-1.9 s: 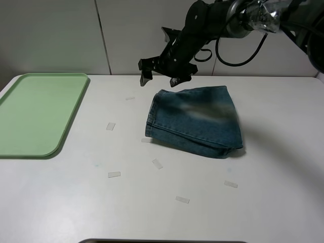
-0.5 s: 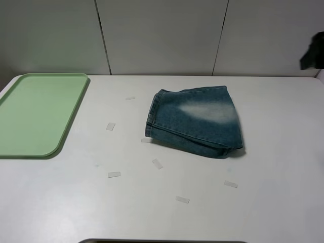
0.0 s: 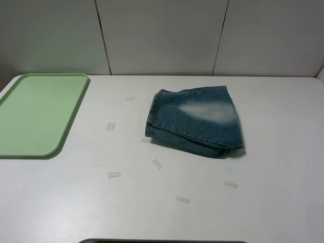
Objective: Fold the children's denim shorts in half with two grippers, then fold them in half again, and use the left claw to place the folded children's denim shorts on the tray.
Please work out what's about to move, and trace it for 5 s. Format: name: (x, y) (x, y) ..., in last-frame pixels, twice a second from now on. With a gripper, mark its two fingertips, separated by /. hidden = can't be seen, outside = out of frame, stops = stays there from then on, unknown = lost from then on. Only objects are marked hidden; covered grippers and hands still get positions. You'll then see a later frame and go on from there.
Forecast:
left gripper: outside outside outside outside outside outside outside outside outside (85, 110)/(53, 123) (113, 104)/(86, 117)

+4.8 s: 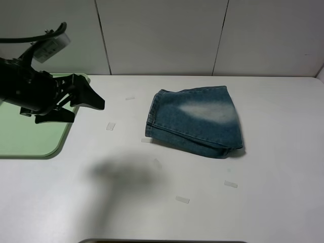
folded blue denim shorts: (195, 120) (195, 120) (195, 120) (195, 120) (195, 120) (197, 120) (198, 120) (199, 120) (193, 123) (157, 123) (115, 116)
left gripper: (104, 105)/(74, 117) (123, 102)/(99, 117) (138, 106)/(118, 121) (149, 105)/(130, 120) (163, 109)/(143, 120) (166, 112)/(151, 120) (166, 115)/(158, 120) (167, 117)/(164, 120) (161, 113)/(157, 116) (129, 102)/(125, 104) (94, 93)/(90, 95)

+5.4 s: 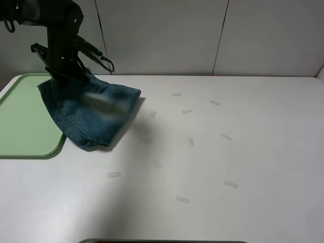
folded blue denim shorts: (88, 109) (65, 108) (47, 106) (37, 107) (32, 109) (31, 111) stops
left gripper: (69, 89)/(65, 91) (41, 87)/(37, 89) (16, 87)/(12, 89) (8, 89)/(4, 91) (8, 91)/(0, 92) (15, 94)/(0, 92) (8, 55)/(0, 52) outside outside outside outside

